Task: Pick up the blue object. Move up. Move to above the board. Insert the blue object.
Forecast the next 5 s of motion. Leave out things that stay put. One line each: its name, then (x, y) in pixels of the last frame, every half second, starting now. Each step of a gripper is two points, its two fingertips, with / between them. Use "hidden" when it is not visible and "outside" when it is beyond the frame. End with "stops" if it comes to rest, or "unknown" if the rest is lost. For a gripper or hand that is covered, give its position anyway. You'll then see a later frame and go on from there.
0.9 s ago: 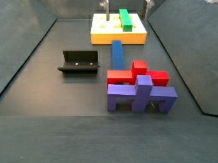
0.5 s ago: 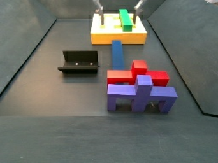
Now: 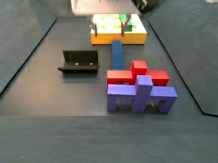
blue rectangular block: (118, 59) (119, 59) (120, 59) (120, 59) (120, 59) (119, 59) (119, 57) (120, 49) hidden hidden hidden
gripper: (96, 36)/(121, 35) (107, 51)/(131, 51) (108, 58)/(131, 58) (114, 57)/(124, 57) (113, 57)/(123, 57) (113, 58)/(123, 58) (111, 56)/(121, 56) (112, 39)/(123, 40) outside outside outside

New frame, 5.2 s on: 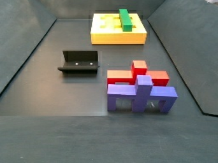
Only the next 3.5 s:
blue rectangular block: hidden hidden hidden (119, 0) (114, 8) (109, 17) (108, 19) (110, 19)
gripper: outside outside outside outside (108, 5)/(116, 5) (105, 16)/(113, 16) (102, 16)/(110, 16) (105, 17)/(113, 17)

